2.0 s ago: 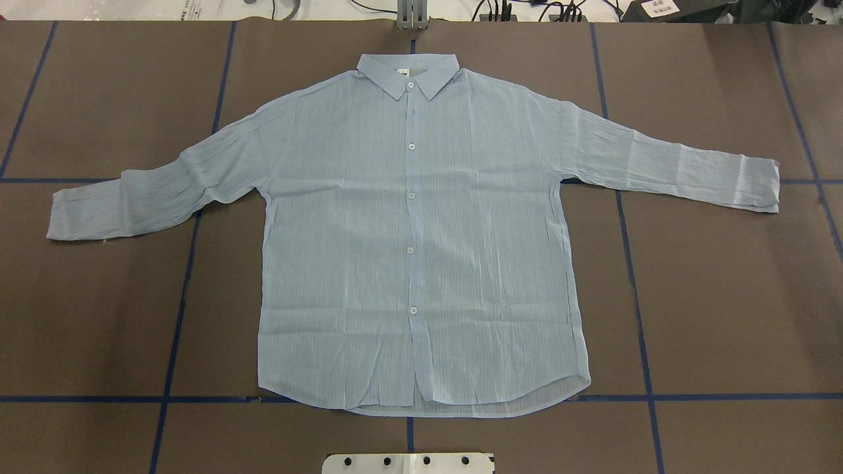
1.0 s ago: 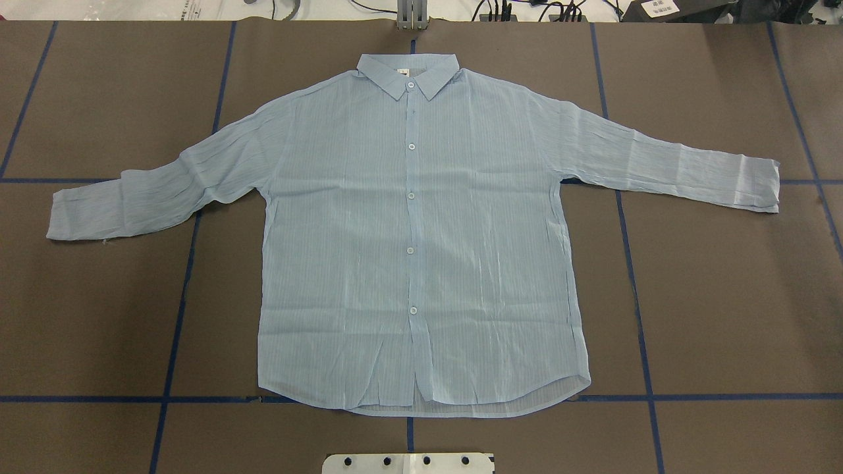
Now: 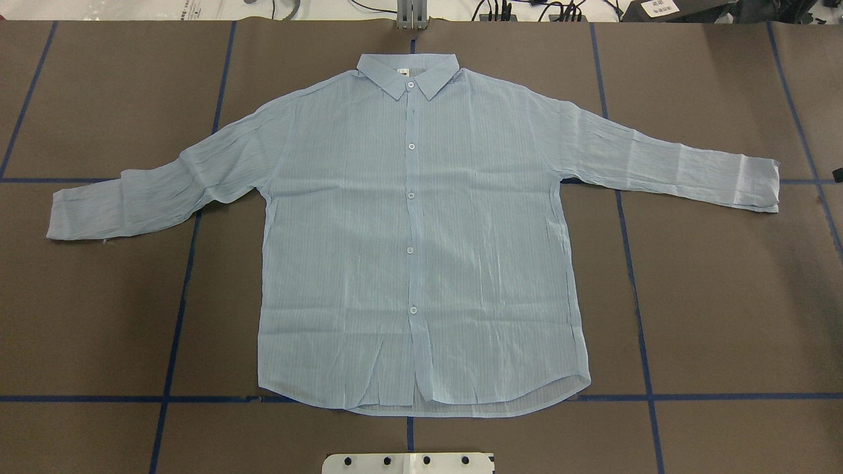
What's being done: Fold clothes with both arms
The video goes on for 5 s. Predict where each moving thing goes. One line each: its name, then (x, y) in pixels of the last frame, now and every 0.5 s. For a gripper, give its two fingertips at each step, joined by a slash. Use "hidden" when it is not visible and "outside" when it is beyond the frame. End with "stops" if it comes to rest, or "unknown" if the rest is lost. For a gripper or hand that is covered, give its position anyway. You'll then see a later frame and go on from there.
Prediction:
light blue button-up shirt: (414, 229) (414, 229) (414, 229) (414, 229) (414, 229) (414, 229) (414, 229) (413, 229) (406, 228) (397, 230) (392, 233)
robot's right gripper: (832, 178)/outside (788, 179)/(830, 176) (763, 191)/(805, 188) (762, 199)/(795, 197) (764, 199)/(786, 198) (765, 197)/(778, 196) (771, 192)/(771, 192) (753, 167)/(753, 167) (651, 103)/(651, 103) (507, 53)/(507, 53) (398, 64)/(398, 64)

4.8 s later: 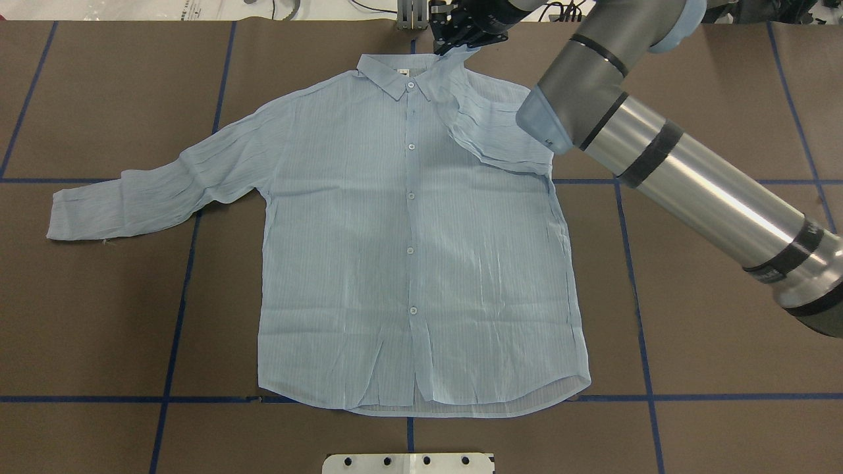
robot's left gripper: outside outside outside outside outside outside/(20, 133) (20, 173)/(66, 169) (26, 189)/(63, 185) (35, 209)/(68, 205) (35, 215)/(62, 212) (35, 216)/(62, 213)
robot's right gripper: (435, 50)/(435, 50) (368, 94)/(368, 94) (347, 134)/(347, 134) (292, 128)/(312, 127) (276, 132)/(327, 130) (326, 141)/(376, 139) (387, 137)/(439, 137) (402, 140)/(455, 140) stops

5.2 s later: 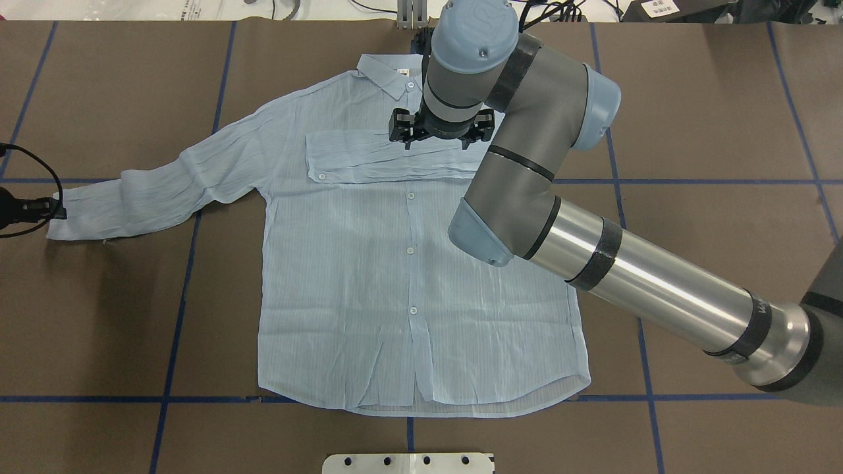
light blue button-up shirt: (391, 234) (391, 234) (391, 234) (391, 234) (391, 234) (391, 234) (394, 234) (401, 234) (407, 234) (412, 236) (414, 238)
robot's left gripper: (36, 217)/(64, 214) (39, 220)/(66, 217) (41, 221)/(66, 218) (45, 222)/(65, 221) (50, 223)/(65, 222) (61, 220)/(61, 220) (78, 202)/(78, 202) (144, 143)/(145, 143) (218, 95)/(218, 95) (268, 66)/(268, 66) (301, 44)/(301, 44)
robot's right gripper: (409, 145)/(461, 145) (411, 146)/(463, 146) (410, 145)/(463, 145) (412, 144)/(465, 144) (415, 143)/(468, 143) (422, 137)/(474, 138) (486, 134)/(539, 133) (585, 135)/(639, 125) (673, 141)/(724, 127) (707, 146)/(757, 131) (710, 148)/(760, 132)

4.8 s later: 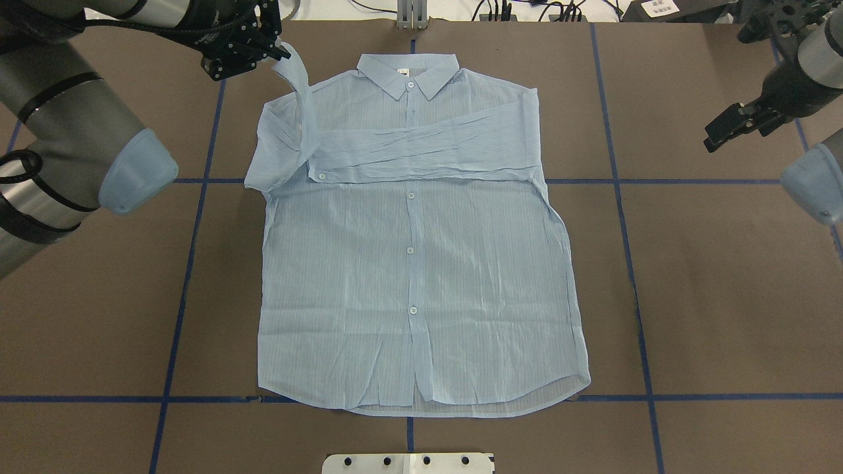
robot's left gripper: (285, 55)/(285, 55) (315, 32)/(315, 32) (365, 57)/(365, 57) (444, 113)/(444, 112) (471, 144)/(471, 143) (492, 151)/(497, 138) (478, 173)/(507, 131) (399, 206)/(439, 177) (314, 235)/(363, 220) (296, 242)/(347, 230) (299, 245)/(351, 232)
robot's right gripper: (709, 147)/(759, 132) (710, 148)/(760, 133) (710, 149)/(760, 134) (711, 150)/(760, 135) (711, 150)/(761, 135) (710, 149)/(760, 134) (707, 146)/(757, 132) (663, 167)/(715, 158) (583, 224)/(637, 221) (547, 302)/(601, 301) (553, 343)/(605, 340)

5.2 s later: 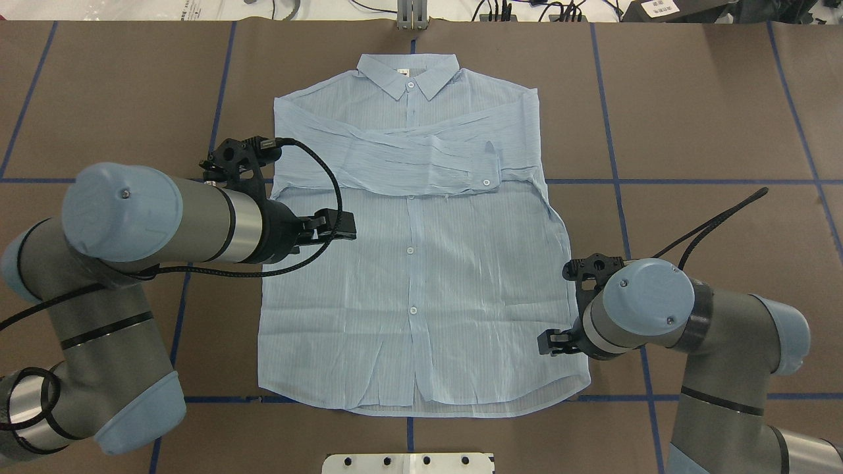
robot's left gripper: (300, 245)/(351, 232) (301, 246)/(352, 233) (301, 246)/(352, 233) (301, 245)/(352, 233) (300, 245)/(352, 233) (298, 246)/(349, 233) (282, 270)/(332, 258) (262, 351)/(312, 339) (248, 367)/(295, 356) (253, 368)/(287, 360) (256, 369)/(282, 363)
robot's right gripper: (554, 350)/(605, 346) (559, 362)/(595, 359) (564, 366)/(598, 364) (566, 371)/(599, 369) (575, 371)/(590, 370) (582, 371)/(582, 371) (572, 368)/(572, 368) (568, 361)/(568, 361) (568, 358)/(568, 358) stops

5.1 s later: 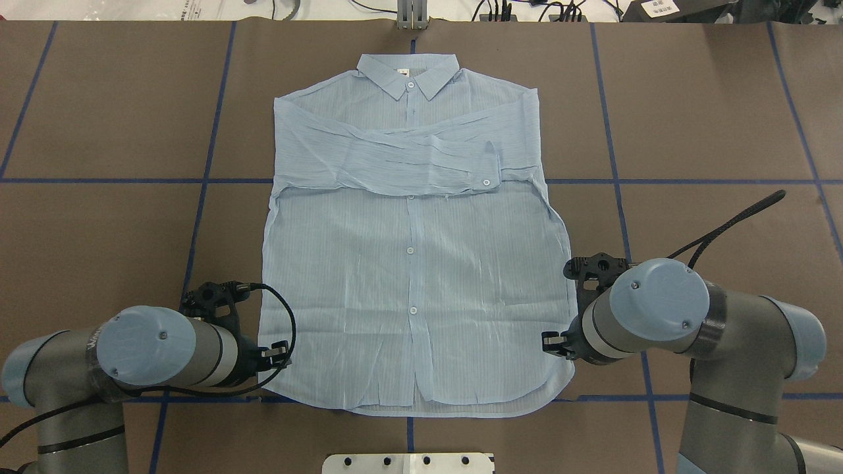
light blue button-up shirt: (415, 240) (415, 240) (415, 240) (414, 238) (414, 231) (414, 225) (414, 219) (415, 208) (412, 186) (411, 169) (410, 155)
robot's left gripper: (257, 369)/(282, 363) (259, 371)/(279, 367) (270, 369)/(270, 368) (267, 362)/(267, 362) (262, 345)/(262, 345) (259, 334)/(259, 334) (258, 328)/(258, 328) (254, 311)/(254, 311) (245, 275)/(245, 275) (241, 201)/(241, 201) (253, 127)/(253, 127)
robot's right gripper: (569, 352)/(569, 352) (570, 350)/(570, 350) (570, 345)/(570, 345) (574, 321)/(574, 321) (579, 309)/(579, 309) (583, 301)/(583, 301) (589, 293)/(589, 293) (593, 276)/(593, 276) (585, 232)/(585, 232) (572, 164)/(572, 164) (565, 97)/(565, 97)

